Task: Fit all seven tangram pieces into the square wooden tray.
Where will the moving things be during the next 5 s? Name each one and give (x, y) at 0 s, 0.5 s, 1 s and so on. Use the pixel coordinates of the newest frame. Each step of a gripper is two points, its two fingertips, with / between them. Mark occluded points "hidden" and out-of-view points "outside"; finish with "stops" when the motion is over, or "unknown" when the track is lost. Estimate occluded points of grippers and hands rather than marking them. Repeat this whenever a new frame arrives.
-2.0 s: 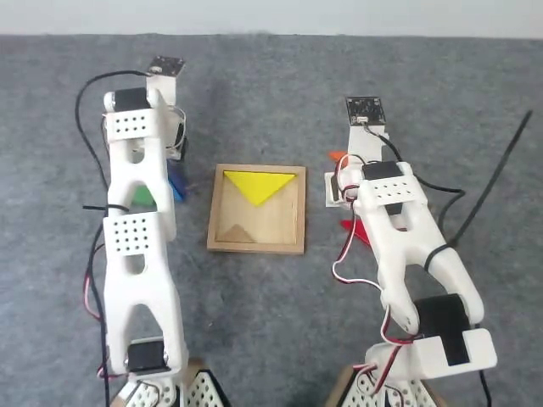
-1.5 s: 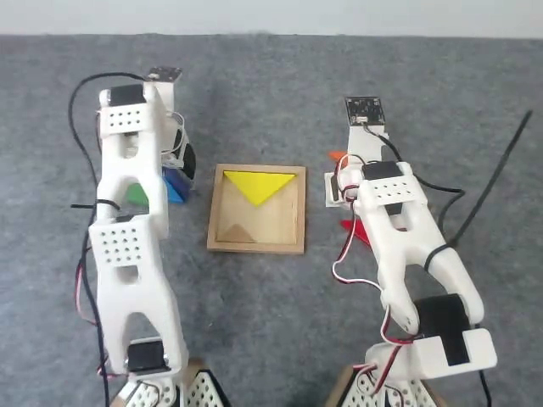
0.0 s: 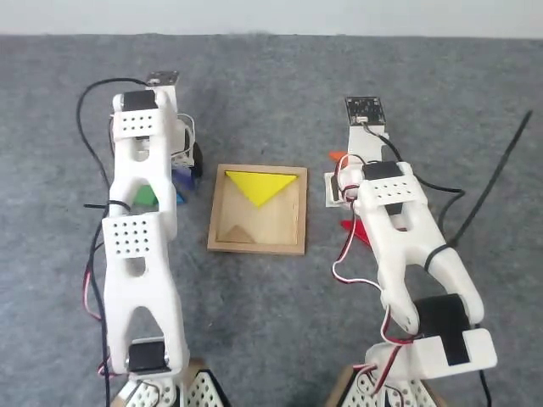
dark blue triangle: (179, 175) (182, 174) (186, 175) (187, 175) (187, 176) (187, 176) (189, 176) (190, 175) (190, 173) (193, 170) (197, 168)
left gripper: (197, 177)/(165, 173) (200, 178)/(170, 172) (206, 173)/(178, 167) (206, 174)/(178, 167) (205, 178)/(175, 169) (205, 182)/(172, 170) (209, 182)/(173, 169) (212, 182)/(175, 169) (211, 182)/(176, 169) (215, 174)/(180, 168) (220, 164)/(183, 169)

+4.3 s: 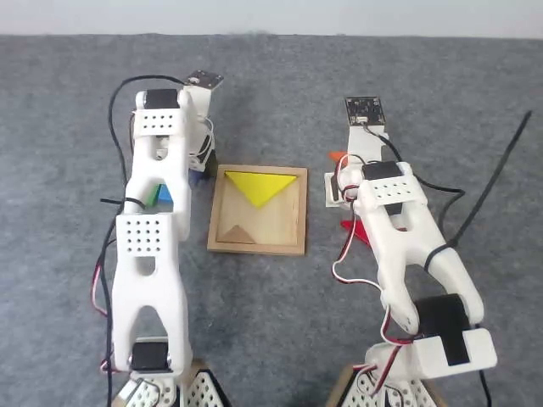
dark blue triangle: (191, 171) (196, 168) (198, 167) (197, 167) (197, 167) (195, 167) (193, 168) (192, 169) (193, 169) (200, 165) (200, 158)
left gripper: (211, 179)/(178, 168) (220, 167)/(182, 169) (221, 160)/(185, 170) (220, 161)/(185, 170) (218, 163)/(184, 170) (215, 162)/(182, 168) (214, 165)/(180, 168) (214, 167)/(180, 168) (215, 167)/(182, 167) (221, 170)/(193, 165) (215, 155)/(190, 154)

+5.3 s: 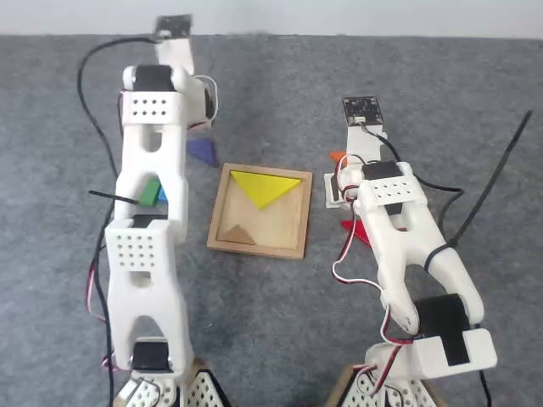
dark blue triangle: (200, 151) (205, 163) (206, 165) (206, 165) (204, 177) (200, 210) (199, 220) (199, 221) (198, 226) (195, 237) (190, 253)
left gripper: (206, 134)/(186, 137) (212, 148)/(192, 153) (210, 161)/(190, 158) (205, 148)/(188, 142) (197, 162)/(180, 154) (194, 193)/(176, 183) (190, 207)/(181, 191) (183, 222)/(183, 200) (183, 236)/(184, 208) (181, 252)/(175, 219) (163, 272)/(162, 237)

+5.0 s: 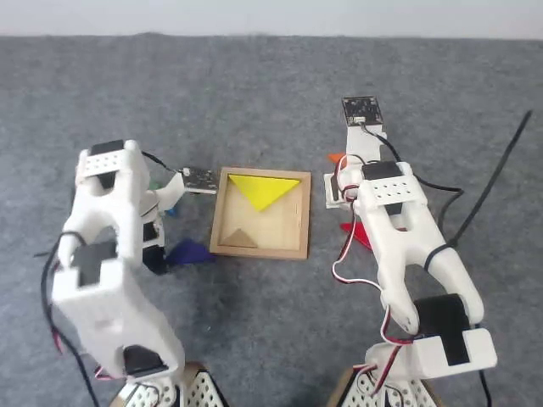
dark blue triangle: (189, 254) (199, 266) (206, 274) (209, 273) (210, 274) (211, 282) (212, 287) stops
left gripper: (162, 273)/(161, 238) (172, 266)/(171, 238) (174, 266)/(174, 244) (199, 284)/(204, 258) (196, 286)/(202, 256) (199, 302)/(205, 268) (203, 305)/(210, 272) (200, 300)/(213, 273) (201, 299)/(217, 275) stops

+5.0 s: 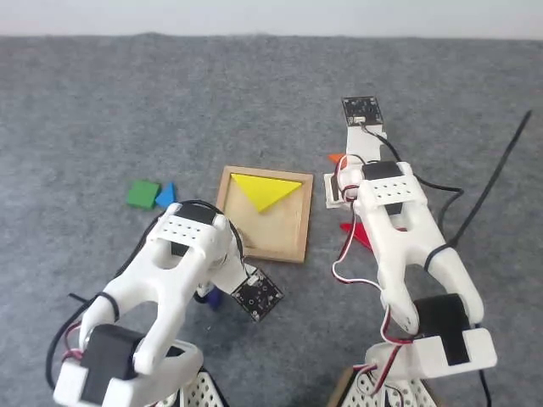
dark blue triangle: (211, 290) (215, 287) (216, 286) (217, 283) (215, 283) (213, 284) (213, 282) stops
left gripper: (200, 301)/(218, 276) (203, 297)/(219, 276) (209, 296)/(217, 273) (205, 293)/(216, 266) (203, 296)/(212, 265) (205, 297)/(206, 268) (204, 289)/(199, 264) (203, 281)/(191, 261) (202, 276)/(187, 259) stops
right gripper: (352, 197)/(365, 196) (352, 197)/(365, 196) (352, 197)/(365, 196) (352, 197)/(365, 196) (358, 193)/(370, 192) (368, 192)/(379, 191) (373, 206)/(384, 206) (378, 220)/(389, 220) (375, 231)/(387, 230) (359, 236)/(373, 234) (348, 241)/(364, 239)

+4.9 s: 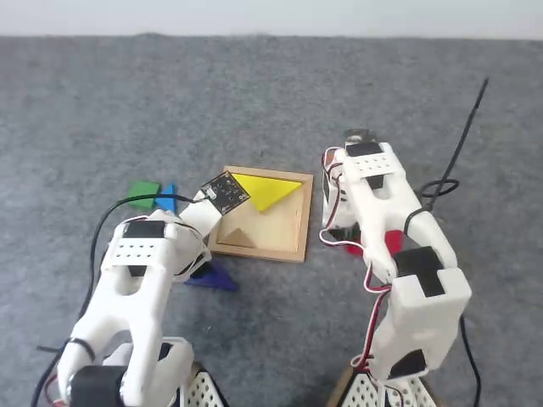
left gripper: (202, 276)/(187, 259) (202, 276)/(187, 259) (202, 276)/(187, 259) (202, 277)/(187, 260) (202, 277)/(187, 260) (202, 277)/(187, 260) (199, 270)/(185, 256) (194, 258)/(183, 250) (189, 246)/(181, 243) stops
right gripper: (346, 241)/(362, 237) (356, 244)/(372, 244) (367, 246)/(382, 251) (371, 234)/(390, 244) (367, 228)/(389, 240) (365, 229)/(389, 242) (365, 229)/(391, 242) (365, 229)/(391, 242) (365, 229)/(390, 242) (366, 228)/(390, 242) (367, 225)/(391, 238)

